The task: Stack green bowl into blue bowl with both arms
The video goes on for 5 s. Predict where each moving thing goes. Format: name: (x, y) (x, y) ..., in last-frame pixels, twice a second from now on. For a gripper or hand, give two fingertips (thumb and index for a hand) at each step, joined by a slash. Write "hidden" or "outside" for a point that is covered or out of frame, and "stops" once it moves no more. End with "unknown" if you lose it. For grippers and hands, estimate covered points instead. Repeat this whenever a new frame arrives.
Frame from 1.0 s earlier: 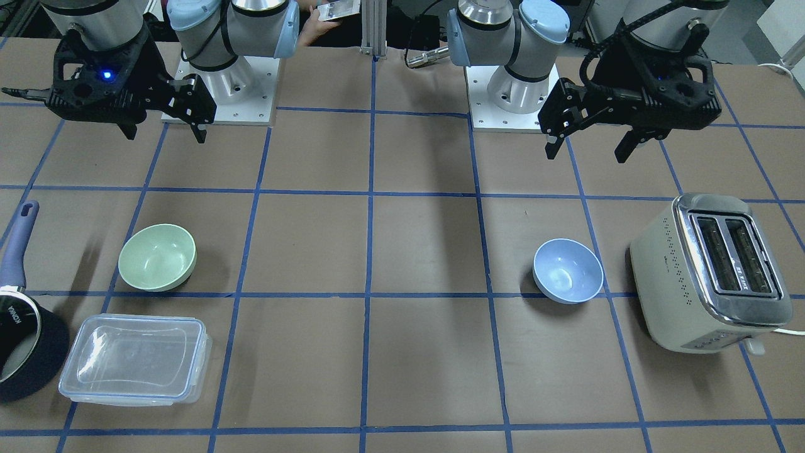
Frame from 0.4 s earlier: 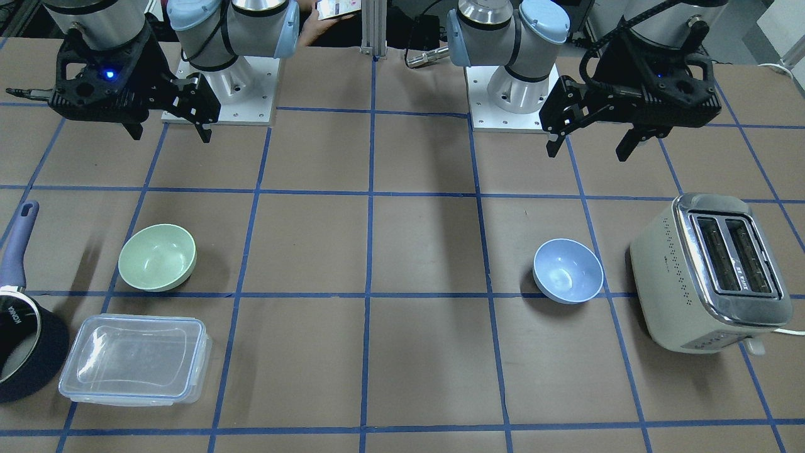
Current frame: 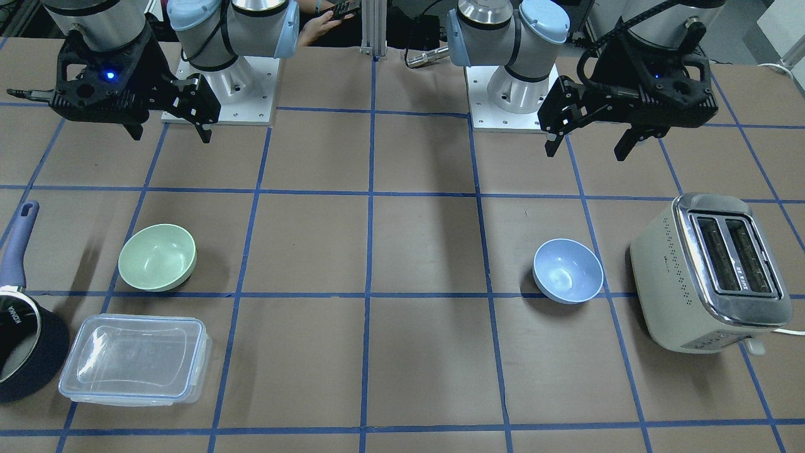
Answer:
green bowl: (157, 257) (157, 257) (157, 257) (157, 257) (157, 257) (157, 257) (157, 257) (157, 257) (152, 252) (146, 247) (244, 245)
blue bowl: (567, 271) (567, 271) (567, 271) (567, 271) (567, 271) (530, 281) (465, 277) (392, 263) (382, 264) (375, 266) (375, 266)
robot's left gripper: (615, 157)/(551, 153) (610, 163)/(547, 159) (572, 243)/(521, 242) (549, 269)/(506, 267) (541, 281)/(517, 280) (510, 287)/(508, 287) (401, 276)/(398, 276) (356, 271)/(354, 271) (350, 271)/(332, 273) (432, 275)/(380, 274) (547, 238)/(488, 232)
robot's right gripper: (206, 139)/(144, 136) (206, 139)/(144, 137) (207, 139)/(144, 137) (193, 158)/(131, 155) (111, 214)/(57, 208) (117, 245)/(70, 240) (143, 254)/(100, 250) (149, 256)/(121, 253) (138, 251)/(136, 251) (127, 246)/(124, 246) (196, 245)/(193, 245)

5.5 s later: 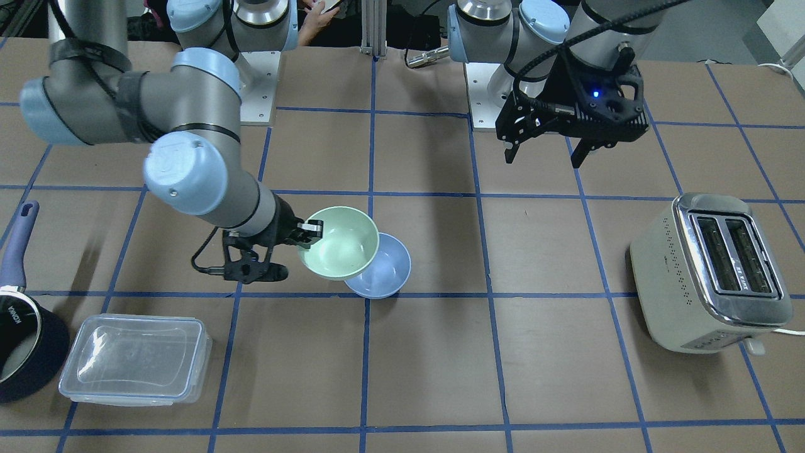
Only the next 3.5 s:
green bowl: (338, 243) (366, 247) (384, 251) (380, 255) (376, 260) stops
human hand: (322, 4)/(338, 9) (326, 6)/(341, 13) (331, 7)/(345, 14) (337, 6)/(349, 10) (342, 4)/(354, 6) stops
robot's left gripper: (570, 167)/(509, 163) (588, 144)/(527, 145) (592, 153)/(530, 154) stops
robot's right gripper: (307, 242)/(305, 242) (355, 247)/(353, 247) (354, 245)/(351, 245) (358, 250)/(337, 249) (317, 242)/(267, 236) (253, 191)/(195, 181) (236, 176)/(176, 167) (228, 168)/(167, 159)

